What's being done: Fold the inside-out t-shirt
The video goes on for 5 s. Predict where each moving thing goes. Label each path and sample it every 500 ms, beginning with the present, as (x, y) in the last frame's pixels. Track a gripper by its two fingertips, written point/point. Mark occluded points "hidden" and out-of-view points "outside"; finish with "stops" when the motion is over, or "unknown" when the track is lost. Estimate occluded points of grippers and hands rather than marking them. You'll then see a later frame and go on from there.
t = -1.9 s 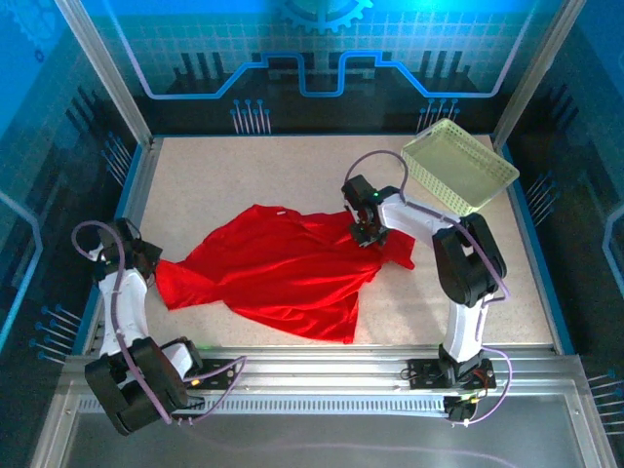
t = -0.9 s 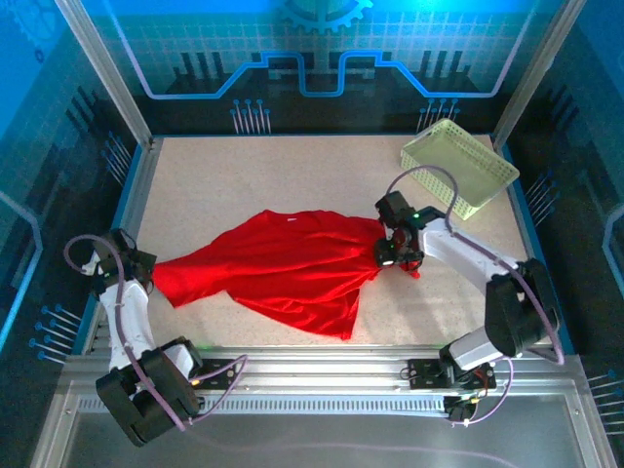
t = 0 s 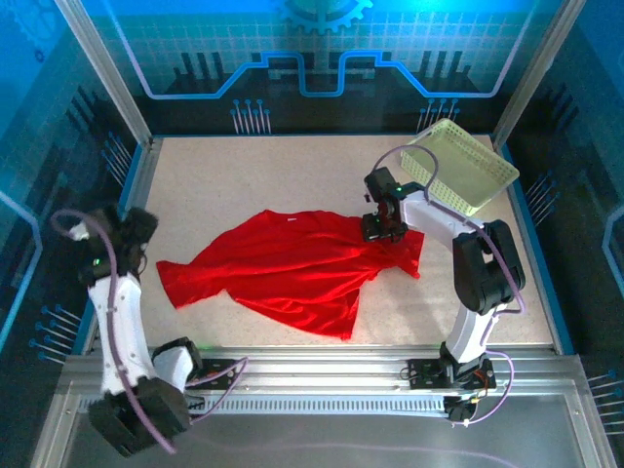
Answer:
red t-shirt: (291, 266) (291, 266) (290, 263) (288, 257) (286, 250) (288, 260) (289, 263) (289, 263) (280, 266) (279, 262) (263, 232)
robot's left gripper: (129, 247)/(144, 220) (216, 245)/(245, 237) (212, 243)/(232, 240) (214, 242)/(215, 241) (211, 221)/(211, 221) (203, 220)/(204, 219) (204, 246)/(204, 246) (202, 245)/(203, 245) (193, 244)/(194, 244) (186, 238)/(187, 238) (133, 126)/(133, 126)
robot's right gripper: (370, 235)/(387, 232) (351, 217)/(371, 212) (347, 225)/(355, 222) (353, 207)/(353, 206) (352, 193)/(352, 193) (349, 217)/(350, 216) (337, 234)/(352, 224) (334, 238)/(344, 230) (335, 250)/(347, 239) (342, 230)/(343, 229) (329, 123)/(329, 123)

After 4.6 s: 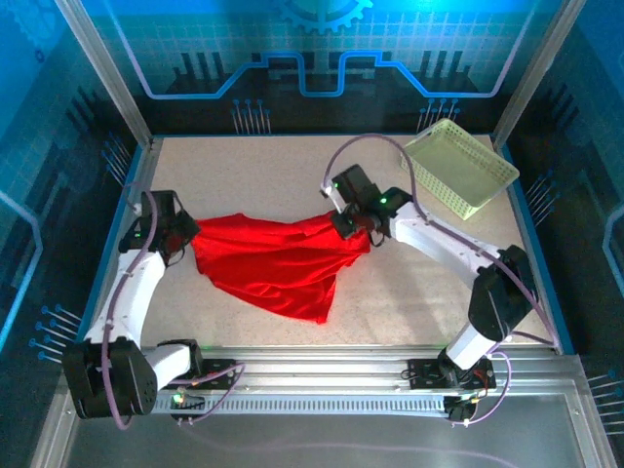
red t-shirt: (279, 260) (258, 225) (238, 189) (260, 204) (293, 231) (314, 249) (316, 258) (318, 268) (318, 268) (316, 262) (310, 247)
robot's left gripper: (185, 229)/(185, 229) (106, 106)/(107, 105) (148, 120)/(148, 120) (340, 284)/(341, 284) (318, 241)/(339, 246) (269, 247)/(288, 243) (275, 292)/(292, 288) (236, 225)/(256, 213) (211, 238)/(232, 225) (224, 228)/(225, 227) (209, 230)/(209, 230)
robot's right gripper: (341, 217)/(342, 217) (320, 104)/(320, 104) (290, 122)/(290, 122) (355, 185)/(373, 184) (375, 206)/(396, 205) (358, 256)/(378, 257) (366, 226)/(384, 230) (349, 177)/(371, 177) (331, 185)/(351, 181) (346, 185)/(346, 184) (382, 198)/(383, 198)

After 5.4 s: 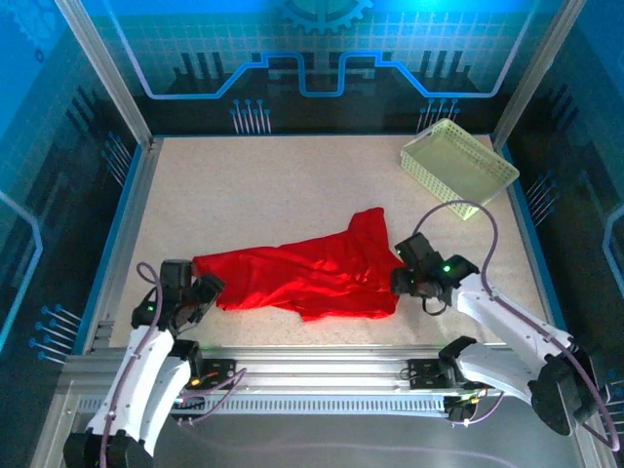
robot's left gripper: (205, 302)/(218, 285) (219, 269)/(234, 259) (235, 261)/(249, 255) (242, 254)/(247, 253) (240, 254)/(241, 254) (240, 253)/(241, 253) (236, 247)/(237, 246) (192, 216)/(192, 216) (180, 249)/(180, 249) (181, 274)/(181, 273) (179, 273)/(179, 273)
robot's right gripper: (399, 281)/(422, 282) (387, 244)/(411, 245) (385, 249)/(408, 250) (384, 253)/(407, 253) (378, 263)/(397, 262) (374, 263)/(393, 261) (394, 255)/(395, 255) (436, 206)/(437, 206) (422, 252)/(424, 253) (411, 276)/(429, 280) (393, 274)/(409, 276)

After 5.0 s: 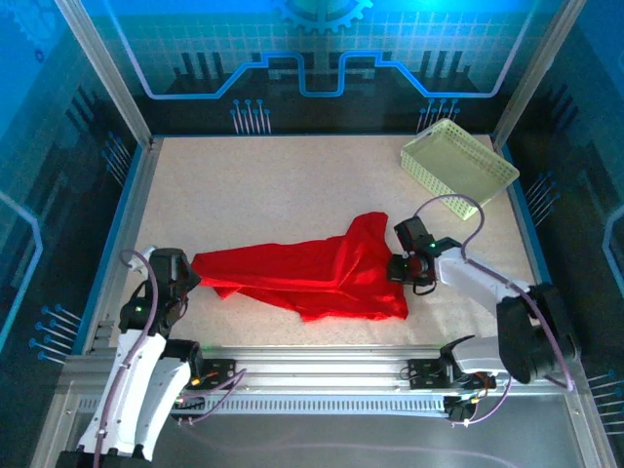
red t-shirt: (321, 274) (321, 273) (318, 274) (306, 275) (306, 275) (306, 275) (306, 275) (306, 275) (306, 275) (304, 264) (316, 234)
robot's left gripper: (179, 273)/(179, 273) (179, 272)/(179, 272) (171, 264)/(172, 263) (164, 265)/(164, 264) (167, 264)/(168, 263) (168, 263)/(169, 263) (168, 263)/(168, 263) (168, 263)/(168, 263) (168, 263)/(168, 263) (165, 252)/(165, 252) (134, 179)/(134, 179)
robot's right gripper: (393, 274)/(409, 276) (397, 267)/(398, 267) (401, 272)/(402, 272) (398, 298)/(413, 298) (390, 296)/(400, 297) (355, 299)/(368, 296) (381, 290)/(395, 290) (376, 295)/(390, 294) (383, 295)/(386, 295) (416, 244)/(417, 244) (478, 150)/(478, 150)

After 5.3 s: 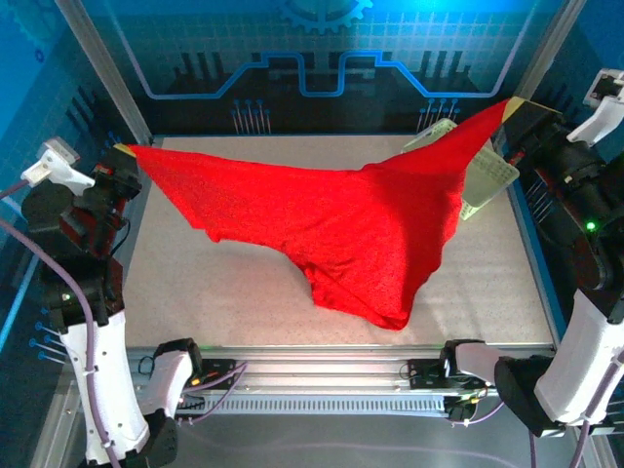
red t-shirt: (340, 214) (347, 197) (343, 199) (347, 197) (354, 192) (348, 205) (358, 192) (355, 199) (345, 194) (352, 197) (367, 238)
robot's left gripper: (122, 146)/(123, 146) (164, 162)/(164, 162) (129, 137)/(129, 137) (168, 161)/(168, 160) (137, 146)/(137, 146) (183, 148)/(183, 148) (193, 166)/(193, 165) (154, 145)/(154, 145) (192, 175)/(193, 175) (144, 158)/(145, 158) (119, 166)/(120, 166)
robot's right gripper: (512, 102)/(512, 102) (490, 100)/(491, 100) (545, 76)/(546, 76) (491, 84)/(491, 84) (569, 80)/(570, 80) (527, 65)/(528, 65) (485, 114)/(486, 115) (544, 94)/(545, 94) (466, 113)/(466, 113) (590, 99)/(591, 99) outside

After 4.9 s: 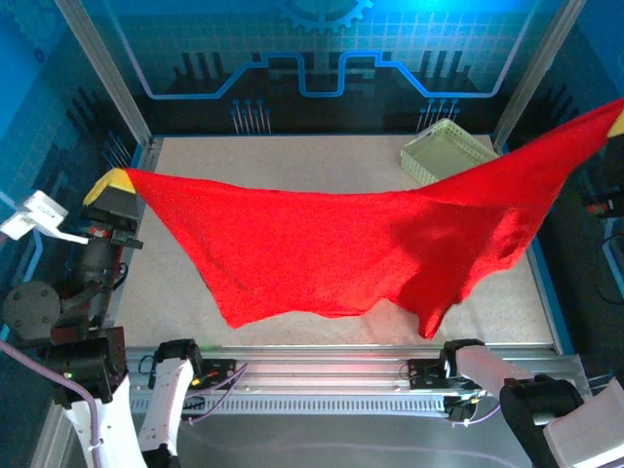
red t-shirt: (369, 233) (331, 245) (354, 183) (370, 196) (344, 244) (323, 257) (322, 252) (321, 248) (321, 246) (321, 244) (324, 238)
robot's left gripper: (119, 167)/(120, 167) (176, 157)/(176, 157) (158, 148)/(158, 148) (115, 153)/(115, 153) (161, 153)/(161, 153) (201, 179)/(201, 179) (209, 167)/(210, 166) (188, 171)/(203, 154) (218, 226)/(238, 211) (239, 256)/(257, 243) (247, 233)/(264, 220)
robot's right gripper: outside (494, 71)/(495, 71) (509, 67)/(509, 68) outside (498, 52)/(499, 52) (399, 117)/(400, 117) (381, 102)/(381, 102) (372, 105)/(399, 109) (383, 162)/(412, 165) (364, 238)/(389, 243) (376, 217)/(400, 226)

